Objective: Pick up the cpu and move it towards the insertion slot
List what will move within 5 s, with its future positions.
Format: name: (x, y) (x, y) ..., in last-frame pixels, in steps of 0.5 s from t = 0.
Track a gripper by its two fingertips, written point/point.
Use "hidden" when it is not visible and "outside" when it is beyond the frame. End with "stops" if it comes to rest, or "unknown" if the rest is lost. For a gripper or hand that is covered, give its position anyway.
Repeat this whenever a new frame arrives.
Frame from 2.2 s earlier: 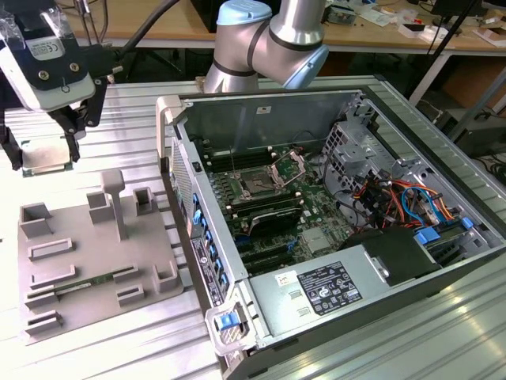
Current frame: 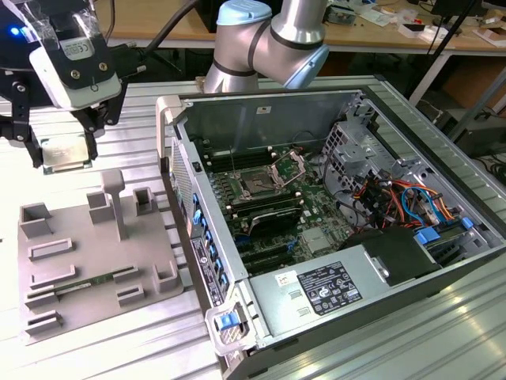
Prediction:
silver square CPU: (66, 154) (70, 153) (74, 152) (78, 152) (82, 151) (86, 151) (91, 150) (94, 150) (97, 150) (101, 150) (104, 149)
gripper: (91, 152)/(45, 160) (96, 152)/(50, 159) (100, 151)/(54, 159) (104, 151)/(58, 158) (108, 151)/(62, 158) (111, 150)/(66, 157) (115, 150)/(71, 157) (118, 149)/(74, 157) (121, 149)/(77, 156) (124, 149)/(81, 156) (128, 148)/(85, 155)

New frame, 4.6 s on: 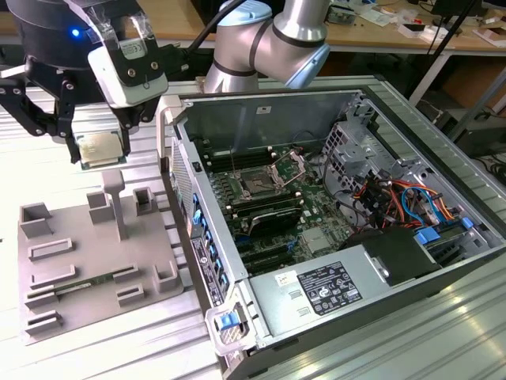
silver square CPU: (101, 150) (105, 149) (108, 148) (113, 148) (131, 146) (138, 146) (142, 145) (145, 145) (148, 145) (150, 144) (152, 144)
gripper: (124, 149)/(81, 156) (128, 148)/(86, 155) (132, 148)/(89, 155) (136, 147)/(93, 154) (157, 145)/(117, 152) (160, 145)/(121, 151) (163, 144)/(123, 151) (165, 144)/(126, 150) (167, 144)/(128, 150) (170, 144)/(131, 150) (171, 143)/(133, 150)

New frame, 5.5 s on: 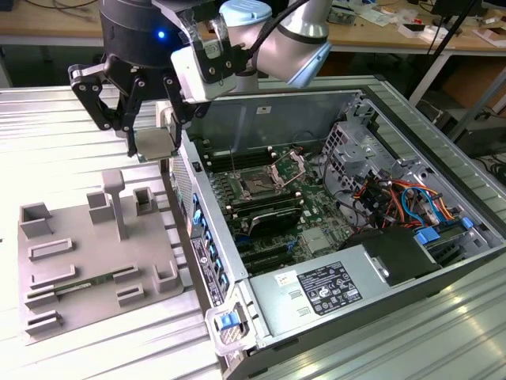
silver square CPU: (155, 144) (159, 143) (163, 143) (167, 143) (171, 142) (175, 142) (178, 142) (182, 142) (184, 141) (187, 141) (191, 140)
gripper: (175, 143)/(137, 149) (178, 143)/(140, 149) (181, 142)/(143, 148) (185, 142)/(148, 148) (189, 141)/(152, 147) (193, 141)/(156, 147) (196, 141)/(160, 147) (199, 140)/(163, 146) (202, 140)/(166, 146) (204, 140)/(169, 146) (208, 140)/(173, 145)

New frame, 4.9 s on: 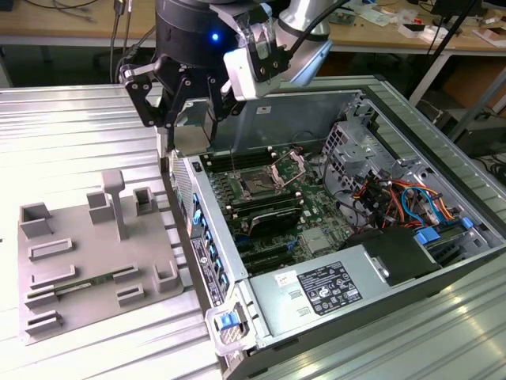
silver square CPU: (191, 140) (194, 140) (198, 139) (201, 139) (204, 139) (207, 139) (210, 139) (213, 139) (217, 139) (220, 139) (223, 139)
gripper: (207, 140)/(172, 145) (210, 139)/(176, 145) (213, 139)/(179, 145) (217, 139)/(183, 144) (220, 138)/(186, 144) (223, 138)/(190, 144) (226, 138)/(193, 144) (229, 138)/(196, 144) (232, 138)/(200, 143) (236, 138)/(204, 143) (239, 138)/(207, 143)

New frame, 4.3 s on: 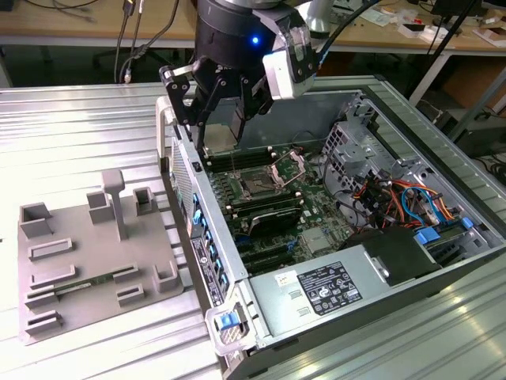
silver square CPU: (219, 139) (222, 139) (224, 139) (227, 139) (228, 139) (228, 139) (231, 139) (235, 139) (239, 139) (242, 139) (246, 139)
gripper: (234, 138)/(202, 143) (239, 137)/(207, 143) (240, 138)/(208, 143) (241, 138)/(209, 143) (242, 138)/(210, 143) (243, 138)/(211, 143) (244, 138)/(213, 143) (247, 138)/(215, 143) (252, 138)/(222, 143) (256, 138)/(226, 143) (260, 138)/(230, 143)

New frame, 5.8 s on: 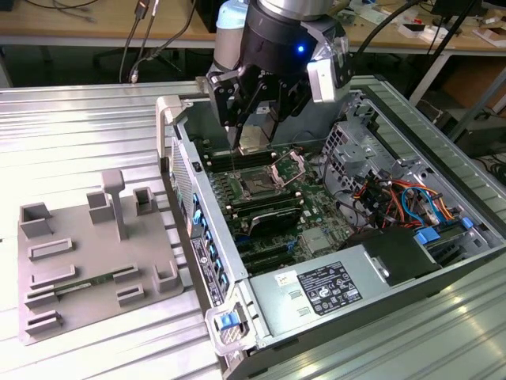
silver square CPU: (252, 139) (255, 140) (258, 140) (261, 141) (264, 141) (266, 141) (268, 141) (271, 142) (274, 142) (276, 142) (278, 143)
gripper: (265, 138)/(236, 143) (268, 138)/(239, 143) (271, 138)/(242, 143) (272, 138)/(244, 143) (275, 139)/(247, 144) (277, 139)/(250, 144) (279, 138)/(251, 142) (282, 139)/(255, 143) (285, 140)/(258, 144) stops

